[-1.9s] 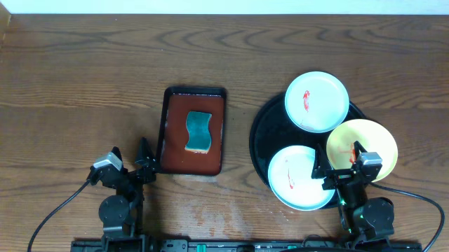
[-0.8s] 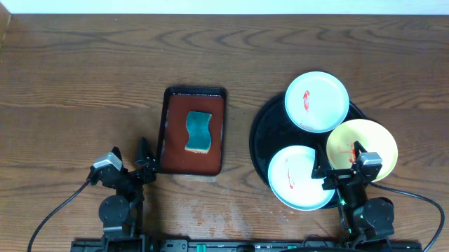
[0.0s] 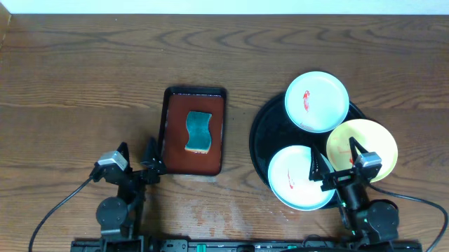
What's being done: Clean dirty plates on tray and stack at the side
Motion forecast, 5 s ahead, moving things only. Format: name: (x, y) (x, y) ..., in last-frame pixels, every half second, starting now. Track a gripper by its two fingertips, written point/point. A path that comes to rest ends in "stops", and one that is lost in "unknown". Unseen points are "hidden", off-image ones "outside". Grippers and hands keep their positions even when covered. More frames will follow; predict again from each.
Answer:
green and yellow sponge: (199, 132) (199, 132) (199, 132) (199, 132) (196, 131) (193, 129) (192, 131) (192, 132) (190, 135) (214, 132) (263, 137)
light blue plate: (302, 178) (302, 178) (302, 178) (302, 178) (302, 178) (302, 176) (300, 174) (300, 174) (292, 161) (287, 153) (286, 154)
robot's left gripper: (125, 142)/(151, 138) (121, 124)/(151, 116) (168, 133)/(191, 129) (196, 138)/(204, 137) (196, 136)/(197, 136) (192, 130)/(193, 130) (190, 134)/(192, 134) (190, 135)/(192, 135) (190, 135)/(192, 135) (200, 132)/(201, 132) (273, 140)/(274, 141)
robot's right gripper: (313, 146)/(348, 138) (315, 124)/(353, 114) (289, 118)/(320, 114) (304, 139)/(331, 142) (312, 153)/(332, 156) (317, 174)/(326, 177) (315, 157)/(315, 157) (327, 173)/(341, 177) (321, 173)/(321, 173) (313, 162)/(317, 164) (316, 158)/(317, 158)

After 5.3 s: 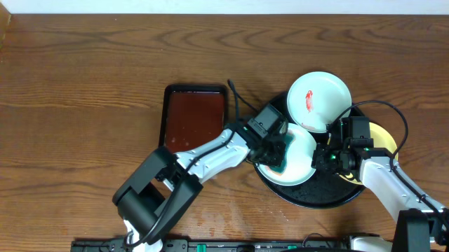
green and yellow sponge: (280, 153) (272, 145) (285, 142) (283, 142) (273, 141) (285, 141) (278, 154) (260, 149) (233, 142) (201, 139) (201, 140)
light blue plate: (286, 154) (285, 152) (284, 151) (284, 151) (283, 150) (283, 151) (283, 153) (283, 152) (284, 152) (288, 153) (285, 143)
robot's left gripper: (280, 159)/(281, 159) (261, 145)/(263, 146) (291, 143)/(292, 143) (286, 149)/(287, 150) (260, 143)/(261, 143) (287, 144)/(289, 144) (284, 165)/(285, 166) (255, 150)/(257, 150) (217, 116)/(219, 116) (195, 131)/(204, 131) (185, 119)/(205, 118)
robot's right gripper: (314, 158)/(314, 158) (312, 158)/(312, 158) (312, 158)/(312, 158) (312, 158)/(312, 158) (311, 158)/(311, 158) (311, 158)/(311, 158) (312, 156)/(312, 156) (310, 158)/(310, 158) (309, 157)/(311, 157) (319, 153)/(319, 153) (332, 134)/(332, 134)

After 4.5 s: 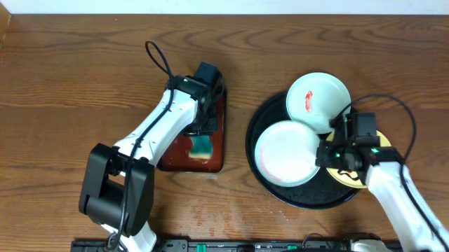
light blue plate: (288, 153) (285, 143) (283, 133) (281, 133) (281, 132) (318, 125) (355, 118) (392, 111) (430, 127) (422, 135) (419, 137)
robot's left gripper: (195, 131)/(204, 131) (185, 119)/(205, 118) (172, 117)/(204, 114) stops
robot's right gripper: (319, 153)/(319, 153) (332, 134)/(332, 134) (315, 129)/(315, 129) (308, 125)/(308, 125) (308, 125)/(308, 125) (308, 125)/(308, 125) (324, 128)/(324, 128) (422, 137)/(422, 137) (448, 156)/(448, 156) (424, 131)/(430, 143) (387, 154)/(398, 162)

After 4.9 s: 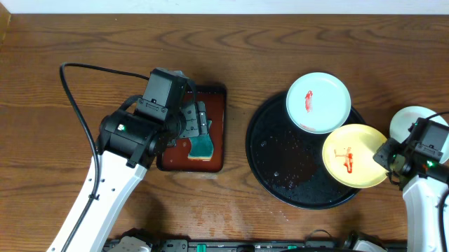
green and yellow sponge: (201, 141) (201, 141) (201, 141) (201, 141) (201, 141) (201, 141) (204, 139) (209, 132) (247, 144) (285, 156) (284, 150)
yellow plate: (358, 156) (346, 149) (334, 141) (294, 157) (289, 159) (289, 159) (289, 159) (289, 159) (287, 158) (284, 157) (283, 154)
robot's left gripper: (172, 117)/(204, 114) (172, 117)/(204, 114) (172, 117)/(204, 114) (172, 117)/(204, 114) (172, 117)/(203, 114) (190, 141)/(207, 141) (204, 141)/(206, 141) (212, 131)/(214, 131) (269, 139)/(271, 139) (287, 160)/(289, 160) (256, 145)/(258, 145)
robot's right gripper: (384, 151)/(396, 159) (386, 165)/(391, 168) (383, 165)/(383, 165) (322, 165)/(322, 165) (325, 141)/(332, 142) (326, 138)/(333, 139) (323, 148)/(332, 149) (317, 154)/(323, 155) (313, 155)/(313, 155) stops

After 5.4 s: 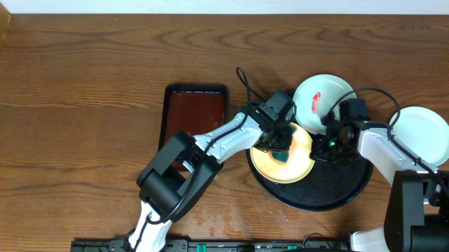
green and yellow sponge: (283, 145) (285, 158) (267, 139) (288, 150) (283, 148) (271, 131) (281, 128) (286, 130) (285, 130) (274, 136) (273, 138)
light blue plate: (324, 105) (323, 104) (333, 108) (331, 107) (331, 107) (337, 111) (343, 115) (342, 114) (337, 111) (325, 104) (326, 103)
yellow plate: (282, 153) (283, 153) (282, 149) (283, 150) (282, 150) (282, 146) (282, 143) (283, 144) (283, 146) (282, 152) (282, 151)
robot's left gripper: (284, 147)/(286, 147) (285, 162)/(286, 162) (257, 137)/(259, 138) (291, 146)/(293, 147) (280, 155)/(282, 156) (259, 130)/(260, 131) (272, 122)/(274, 124) (287, 131)/(288, 133) (275, 122)/(275, 123) (261, 141)/(262, 142) (268, 138)/(269, 139)

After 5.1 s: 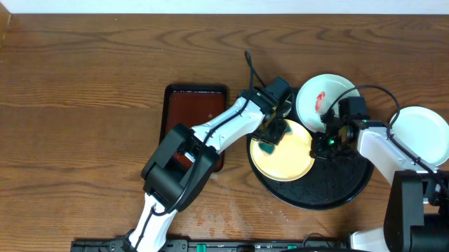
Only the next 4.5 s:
green and yellow sponge: (274, 138) (280, 149) (258, 137) (207, 127) (194, 130) stops
yellow plate: (282, 150) (283, 150) (282, 150) (282, 150) (288, 142) (289, 139) (289, 139) (290, 137) stops
robot's left gripper: (273, 138)/(275, 139) (279, 152)/(281, 153) (253, 135)/(255, 136) (199, 114)/(203, 114) (192, 122)/(204, 122) (181, 111)/(209, 109) stops
robot's right gripper: (313, 153)/(313, 153) (313, 153)/(313, 153) (312, 153)/(312, 153) (312, 149)/(312, 149) (317, 141)/(317, 141) (330, 131)/(330, 131) (315, 134)/(315, 134) (310, 131)/(310, 131) stops

